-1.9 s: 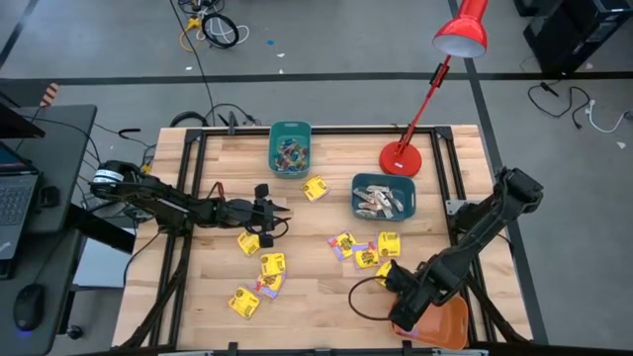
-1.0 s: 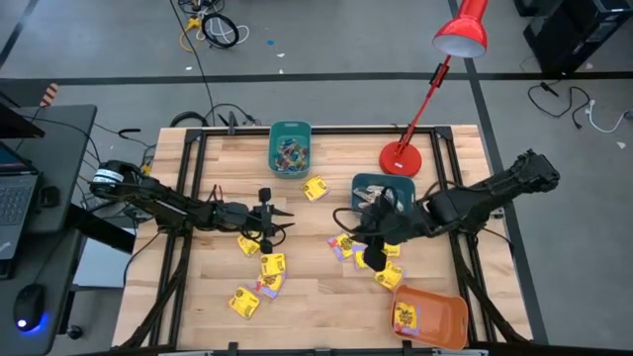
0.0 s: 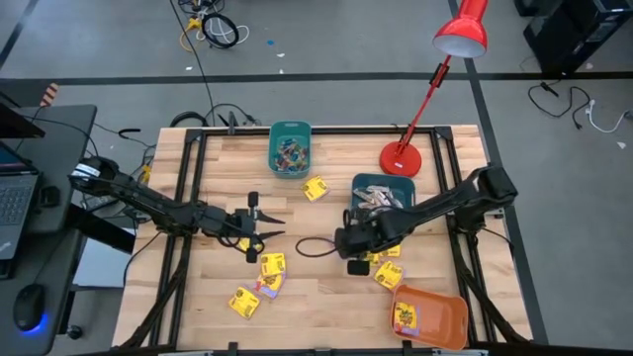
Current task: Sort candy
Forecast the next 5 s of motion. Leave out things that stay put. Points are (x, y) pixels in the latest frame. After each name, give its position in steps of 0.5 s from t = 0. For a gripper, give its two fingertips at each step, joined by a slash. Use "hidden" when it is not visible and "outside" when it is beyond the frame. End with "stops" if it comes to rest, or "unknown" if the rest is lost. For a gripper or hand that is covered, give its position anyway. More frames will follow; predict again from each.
robot's right gripper: (347, 248)/(347, 240) (346, 252)/(343, 238) (333, 252)/(333, 239) (337, 261)/(336, 248) (337, 258)/(336, 247) (335, 254)/(335, 254) (352, 259)/(352, 259) (425, 311)/(425, 311) (429, 315)/(429, 315) (424, 311)/(425, 311) (422, 313)/(424, 308)

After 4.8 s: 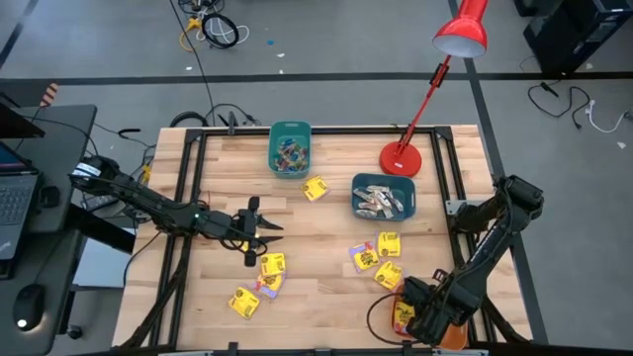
robot's left gripper: (283, 230)/(283, 238) (283, 229)/(283, 237) (284, 221)/(285, 229) (278, 201)/(281, 208) stops
robot's right gripper: (423, 311)/(425, 308) (418, 300)/(421, 295) (395, 266)/(398, 261) (385, 253)/(387, 245) (369, 265)/(368, 252) (367, 267)/(365, 254) (370, 266)/(368, 253) (369, 263)/(368, 256) stops

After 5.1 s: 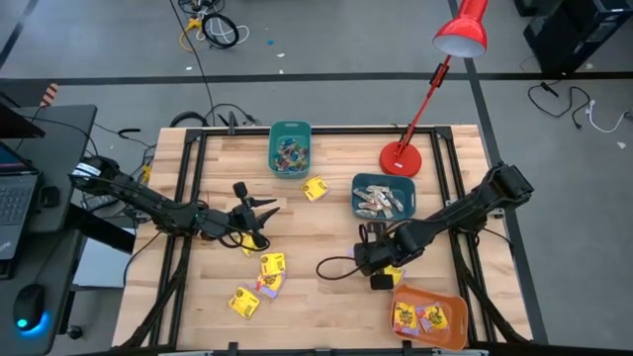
yellow and purple candy packet: (363, 255) hidden hidden hidden hidden hidden (409, 311) (409, 311) stops
robot's left gripper: (277, 200)/(279, 208) (277, 200)/(279, 208) (278, 202)/(280, 209) (278, 202)/(280, 209) (278, 203)/(281, 210) (278, 204)/(280, 211) (278, 205)/(280, 212) (278, 205)/(280, 212) (278, 205)/(280, 212) (280, 208)/(282, 216) (284, 230)/(282, 239)
robot's right gripper: (367, 259)/(367, 259) (382, 272)/(382, 272) (425, 313)/(425, 313) (431, 323)/(431, 323) (428, 311)/(428, 311) (421, 306)/(421, 306) (416, 317)/(416, 317) (413, 314)/(413, 314) (412, 313)/(413, 313) (415, 313)/(417, 309) (346, 246)/(346, 245)

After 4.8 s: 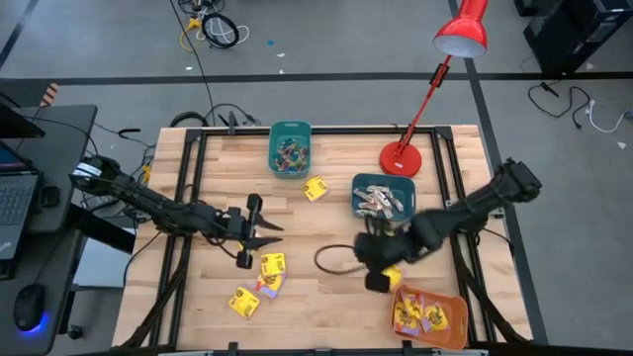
robot's left gripper: (283, 230)/(282, 238) (285, 228)/(285, 236) (285, 229)/(285, 237) (277, 241)/(277, 247) (269, 244)/(268, 250) (270, 229)/(271, 236) (261, 229)/(261, 236) (272, 220)/(273, 227) (273, 215)/(274, 222) stops
robot's right gripper: (363, 260)/(363, 260) (335, 227)/(335, 227) (322, 226)/(322, 226) (324, 205)/(324, 205) (320, 200)/(320, 200) (303, 187)/(303, 186) (309, 194)/(311, 187) (309, 199)/(313, 188) (310, 202)/(313, 191) (312, 200)/(314, 193) (313, 202)/(313, 202)

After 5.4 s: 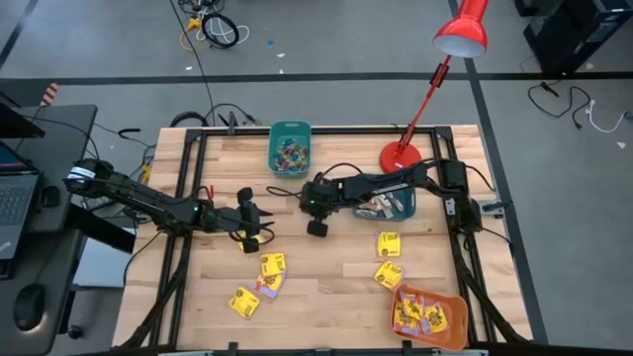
yellow candy packet: hidden (309, 215) hidden hidden (308, 211) (309, 211) hidden (295, 222) (292, 223) stops
robot's left gripper: (273, 215)/(274, 223) (274, 215)/(275, 223) (275, 215)/(276, 224) (275, 215)/(276, 223) (275, 215)/(276, 224) (276, 216)/(276, 225) (277, 220)/(277, 229) (283, 227)/(282, 235) (283, 223)/(283, 232) stops
robot's right gripper: (310, 211)/(310, 211) (300, 222)/(300, 222) (306, 219)/(306, 217) (305, 228)/(305, 215) (303, 231)/(304, 218) (305, 227)/(306, 220) (302, 227)/(302, 227) (292, 230)/(292, 230) (288, 229)/(288, 229) (285, 228)/(285, 228) (288, 228)/(288, 221)

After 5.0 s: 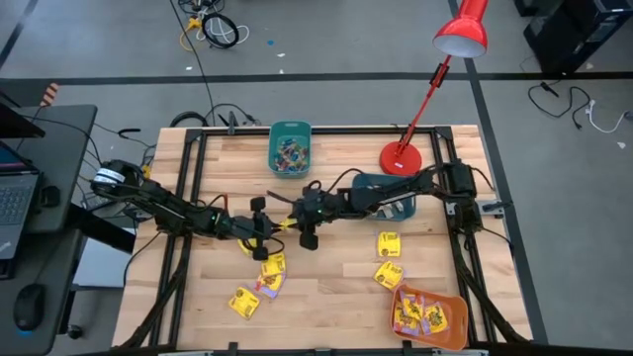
yellow candy packet: (289, 222) (295, 225) (301, 227) (301, 228) (306, 228) (343, 229) (390, 247) hidden hidden hidden hidden
robot's left gripper: (283, 227)/(283, 228) (292, 226)/(292, 226) (296, 229)/(296, 229) (296, 229)/(296, 230) (295, 225)/(295, 233) stops
robot's right gripper: (288, 228)/(288, 221) (306, 228)/(306, 219) (307, 232)/(308, 221) (306, 234)/(306, 232) (311, 229)/(311, 229) (353, 234)/(353, 234) (405, 268)/(405, 268) (434, 291)/(434, 291) (432, 321)/(432, 321) (427, 323)/(427, 322) (429, 309)/(431, 305)

